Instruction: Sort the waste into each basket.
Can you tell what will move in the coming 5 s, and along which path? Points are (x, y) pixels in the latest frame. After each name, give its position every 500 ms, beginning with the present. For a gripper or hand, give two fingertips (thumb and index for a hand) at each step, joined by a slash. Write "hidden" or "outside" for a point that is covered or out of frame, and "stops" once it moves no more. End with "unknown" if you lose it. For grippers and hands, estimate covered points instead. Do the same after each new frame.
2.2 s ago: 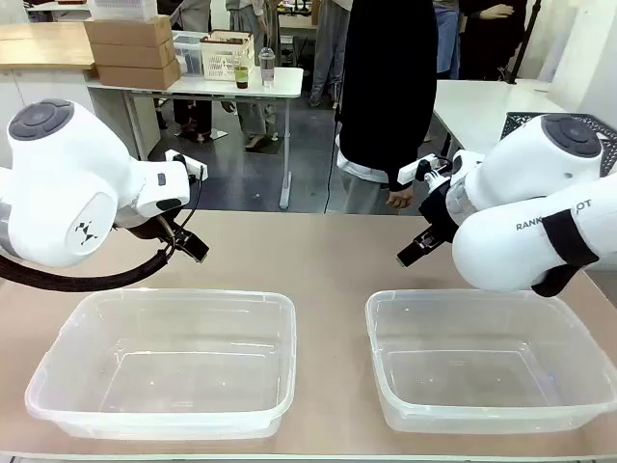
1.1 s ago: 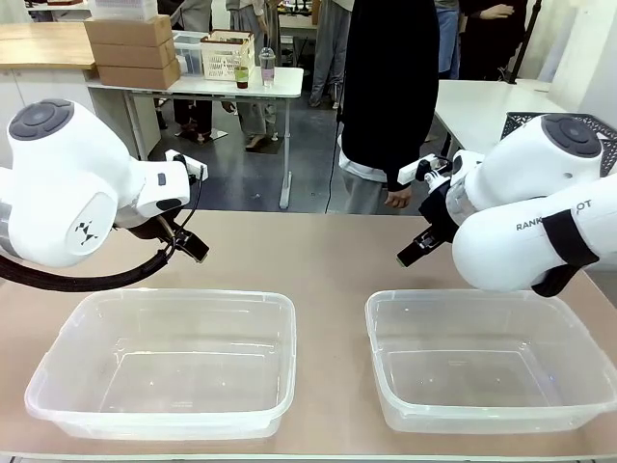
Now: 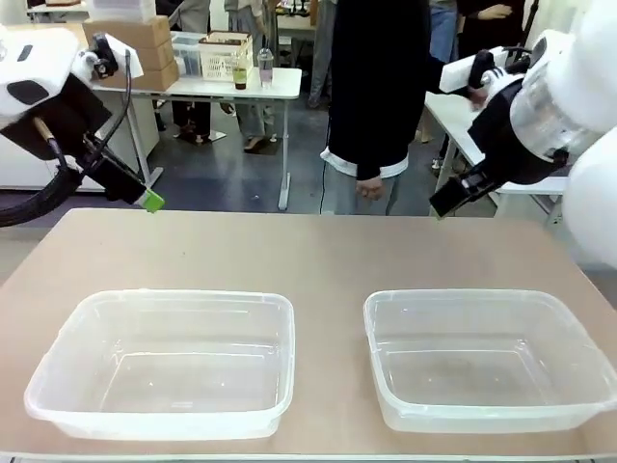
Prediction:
dark gray perforated basket: hidden hidden (535, 187) (521, 232) (521, 241) (521, 241) hidden hidden (521, 241) stops
crushed red can: hidden hidden (538, 167) (525, 218) (524, 228) (524, 228) hidden hidden (537, 222) (529, 231) hidden
crushed black Pepsi can: hidden hidden hidden (520, 243) (519, 251) (519, 251) hidden hidden (534, 252) hidden hidden
clear plastic cup: hidden hidden (497, 162) (479, 207) (478, 215) (478, 215) hidden hidden hidden hidden hidden
hand on the left: (382, 191)/(377, 200) (329, 199)/(325, 208) (291, 205)/(286, 212) (290, 205)/(285, 212) (324, 208)/(318, 216) (381, 192)/(372, 198) (424, 159)/(413, 162) outside (521, 208)/(515, 237) (517, 226)/(521, 240) (529, 250)/(545, 257)
hand on the right: (474, 107)/(485, 104) (507, 120)/(519, 117) (528, 152)/(543, 149) (533, 196)/(551, 191) (537, 208)/(557, 203) (537, 208)/(557, 203) outside outside (529, 211)/(550, 219) (520, 212)/(545, 223) outside
robot's left gripper: (158, 205)/(135, 175) (95, 177)/(105, 190) (76, 137)/(84, 183) (71, 145)/(84, 187) (66, 149)/(72, 186) (28, 242)/(4, 247) (14, 285)/outside (46, 264)/outside (66, 300)/(3, 292) (68, 292)/(4, 287) (86, 307)/(22, 302)
robot's right gripper: (490, 189)/(440, 213) (569, 116)/(545, 86) outside (615, 108)/(614, 53) (545, 139)/(528, 94) (339, 339)/(287, 344) (338, 333)/(288, 337) (326, 337)/(270, 329) stops

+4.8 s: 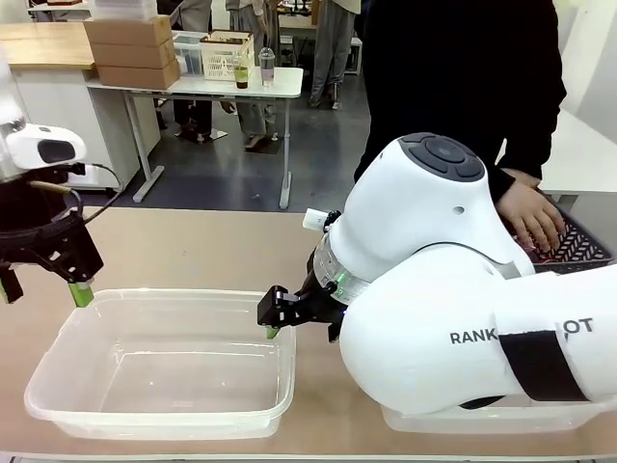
clear plastic bin: (166, 361) (166, 361) (166, 361) (168, 358) (173, 350) (174, 339) (174, 327) (174, 316) (174, 314) (214, 302) (330, 269)
crushed red can: (532, 244) hidden (529, 228) (510, 221) hidden hidden hidden (525, 214) (512, 233) hidden hidden
crushed red can: (549, 266) hidden (551, 268) (550, 264) hidden hidden hidden (501, 252) (496, 249) hidden (496, 251)
hand on the left: (526, 246)/(546, 250) (515, 232)/(524, 243) (492, 204)/(501, 215) (489, 215)/(509, 217) (483, 229)/(501, 232) (483, 234)/(501, 239) (484, 237)/(503, 245) (485, 240)/(505, 250) (482, 240)/(499, 252) (497, 207)/(491, 231) (482, 178)/(487, 198)
hand on the right: (528, 207)/(550, 217) outside (528, 216)/(550, 232) (529, 213)/(540, 231) (522, 220)/(532, 219) (519, 218)/(532, 218) (518, 213)/(533, 219) (516, 208)/(535, 220) (516, 230)/(533, 228) (516, 217)/(542, 229) (516, 249)/(530, 244)
robot's left gripper: (81, 302)/(17, 297) (92, 317)/(30, 309) (116, 335)/(58, 328) (122, 342)/(90, 339) (119, 324)/(93, 322) (103, 305)/(99, 305) (93, 292)/(89, 292) (85, 281)/(81, 281) (82, 281)/(78, 281) (123, 272)/(119, 273) (221, 240)/(217, 241)
robot's right gripper: (328, 340)/(272, 333) (329, 342)/(273, 334) (326, 343)/(269, 335) (302, 351)/(283, 349) (297, 352)/(295, 352) (300, 351)/(294, 350) (300, 343)/(294, 342) (321, 292)/(314, 291) (329, 291)/(323, 291) (360, 279)/(353, 278) (449, 257)/(442, 255)

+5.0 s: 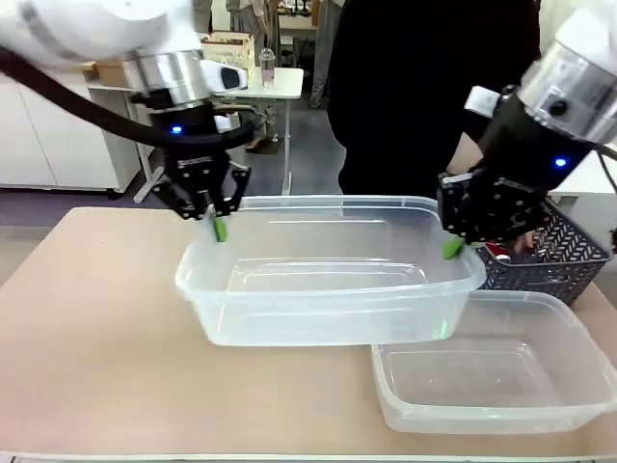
clear plastic bin: (330, 269) (352, 258) stops
crushed red can: hidden hidden hidden hidden (380, 126) (359, 202) (349, 239) (343, 256) (330, 272) stops
crushed black Pepsi can: hidden hidden hidden hidden hidden (501, 156) (451, 142) (387, 201) (359, 247) stops
crushed red can: (496, 251) (496, 251) (498, 251) (499, 251) (500, 252) (500, 252) (500, 252) (500, 251) hidden hidden (439, 139)
hand on the left: (482, 178)/(487, 198) (468, 193)/(480, 205) outside outside (374, 108)/(362, 145) (433, 109)/(435, 134) (434, 115)/(443, 136) (403, 152)/(389, 174) (407, 148)/(403, 159) (423, 164)/(423, 180) (443, 124)/(449, 151)
hand on the right: (516, 249)/(530, 244) outside outside outside outside outside (511, 241)/(524, 244) (510, 250)/(522, 253) (507, 260)/(548, 241) outside (479, 120)/(492, 158)
robot's left gripper: (221, 240)/(217, 241) (246, 232)/(242, 232) (241, 235)/(237, 236) stops
robot's right gripper: (449, 257)/(442, 255) (464, 251)/(458, 249) stops

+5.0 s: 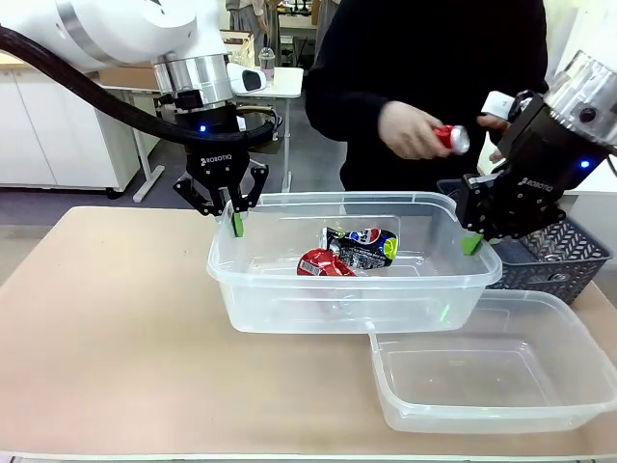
clear plastic bin: (354, 261) (354, 261) (354, 261) (355, 264) (358, 236) (357, 214) (355, 210) (358, 210) (356, 208) (350, 199) (348, 204)
crushed red can: (327, 272) (320, 270) (313, 269) (312, 269) (320, 242) (324, 219) (322, 215) (323, 214) (321, 212) (315, 203) (317, 208)
crushed black Pepsi can: (360, 248) (359, 248) (358, 249) (357, 251) (363, 224) (364, 205) (360, 204) (361, 204) (359, 201) (355, 193) (354, 197)
crushed red can: (439, 139) (422, 195) (405, 251) (400, 262) (401, 237) (397, 217) (392, 213) (394, 212) (392, 210) (388, 202) (386, 208)
hand on the left: (443, 124)/(449, 151) (379, 146)/(386, 169) (316, 168)/(323, 186) (291, 165)/(310, 183) (270, 162)/(283, 204) (278, 150)/(297, 202) (278, 150)/(300, 202) (280, 150)/(301, 202) (281, 148)/(299, 199) (284, 145)/(294, 191) (285, 150)/(295, 195)
hand on the right: (479, 120)/(492, 158) outside outside (473, 125)/(450, 162) (429, 142)/(417, 196) (421, 152)/(406, 199) (415, 156)/(400, 198) (415, 157)/(401, 198) (414, 155)/(400, 196) (410, 152)/(396, 190) (408, 156)/(393, 193)
robot's left gripper: (241, 235)/(237, 235) (241, 235)/(237, 236) (241, 235)/(237, 236) (241, 236)/(237, 236) (255, 214)/(251, 214) (275, 190)/(272, 191) (273, 188)/(269, 189) (273, 188)/(269, 189) (286, 182)/(254, 186) (282, 125)/(237, 134) (266, 136)/(221, 147)
robot's right gripper: (468, 253)/(462, 251) (468, 253)/(462, 252) (468, 253)/(462, 252) (469, 254)/(463, 252) (464, 239)/(458, 238) (449, 211)/(444, 210) (445, 213)/(440, 212) (446, 212)/(442, 211) (462, 210)/(427, 202) (466, 153)/(426, 142) (494, 145)/(455, 127)

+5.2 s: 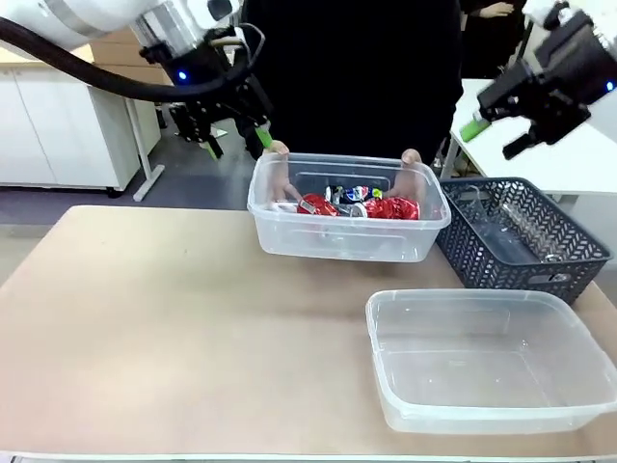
clear plastic bin: (347, 206) (340, 209) (331, 205) (323, 201) (231, 167) (83, 237) stops
crushed red can: (317, 210) (311, 213) (302, 210) (286, 204) (224, 174) (64, 248) (57, 253) stops
crushed black Pepsi can: (354, 199) (347, 202) (337, 198) hidden (243, 174) (104, 252) (98, 258) stops
crushed red can: (385, 210) (378, 213) (368, 208) (364, 202) (241, 164) (107, 221) (105, 235) stops
hand on the left: (285, 151)/(296, 197) (279, 155)/(290, 200) (267, 155)/(281, 198) (260, 148)/(270, 191) (166, 131)/(177, 176) outside outside outside outside (500, 230)/(481, 239) (497, 228)/(481, 238)
hand on the right: (408, 157)/(392, 195) (401, 160)/(385, 198) (387, 156)/(371, 193) outside outside outside (384, 174)/(383, 185) (425, 147)/(428, 164) (471, 155)/(491, 181) (488, 190)/(535, 224) (487, 186)/(535, 216)
robot's left gripper: (268, 149)/(224, 159) (268, 149)/(224, 159) (286, 153)/(240, 161) (375, 259)/(308, 260) (378, 261)/(310, 262) (367, 368)/(301, 366) (370, 388)/(306, 388) (377, 359)/(314, 363) (411, 350)/(349, 361) (422, 370)/(362, 379) (410, 378)/(379, 382)
robot's right gripper: (501, 161)/(461, 142) (502, 160)/(462, 141) (516, 160)/(475, 142) outside outside outside outside outside outside/(580, 337) outside/(576, 358) (615, 369)/(576, 363)

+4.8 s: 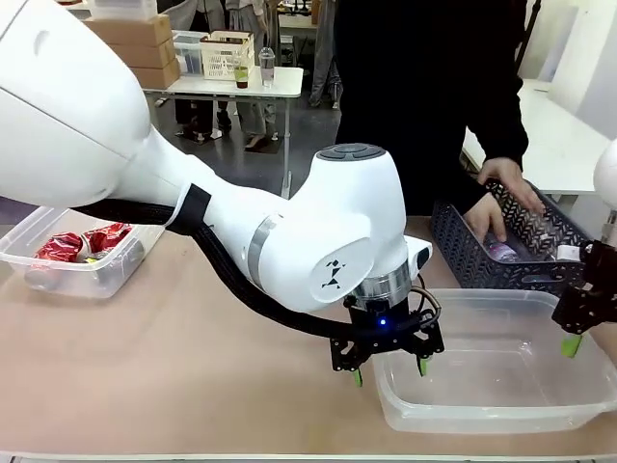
clear plastic bin: (490, 360) (490, 360) (490, 360) (488, 353) (443, 325) (338, 271) (327, 266) stops
clear plastic cup: hidden hidden hidden (502, 253) (502, 252) (503, 249) (502, 249) (501, 249) (447, 244) (357, 237) (267, 230)
plastic bottle with blue cap: (500, 250) (500, 228) (496, 217) (503, 231) (503, 231) (501, 241) (505, 241) (504, 242) (499, 237) (495, 227) (490, 218)
hand on the left: (503, 237)/(481, 242) (488, 213)/(480, 232) (497, 221)/(480, 231) (505, 219)/(496, 247) (499, 212)/(495, 241) outside (500, 208)/(496, 245) (501, 222)/(510, 254) (455, 215)/(467, 241) (379, 188)/(380, 210) (302, 160)/(292, 179)
hand on the right: (481, 181)/(536, 212) (497, 194)/(534, 221) (496, 196)/(530, 231) (499, 203)/(533, 232) (505, 205)/(538, 234) (521, 207)/(535, 230) outside outside outside outside (482, 198)/(499, 211)
robot's left gripper: (422, 373)/(363, 381) (415, 369)/(372, 375) (384, 360)/(372, 361) (378, 361)/(377, 361) (330, 312)/(328, 312) (235, 264)/(233, 264) (216, 268)/(214, 269) stops
robot's right gripper: outside/(570, 356) (595, 360)/(575, 356) (577, 350)/(575, 350) (579, 346)/(575, 345) (561, 333)/(556, 332) (449, 274)/(445, 272) (421, 249)/(417, 248) stops

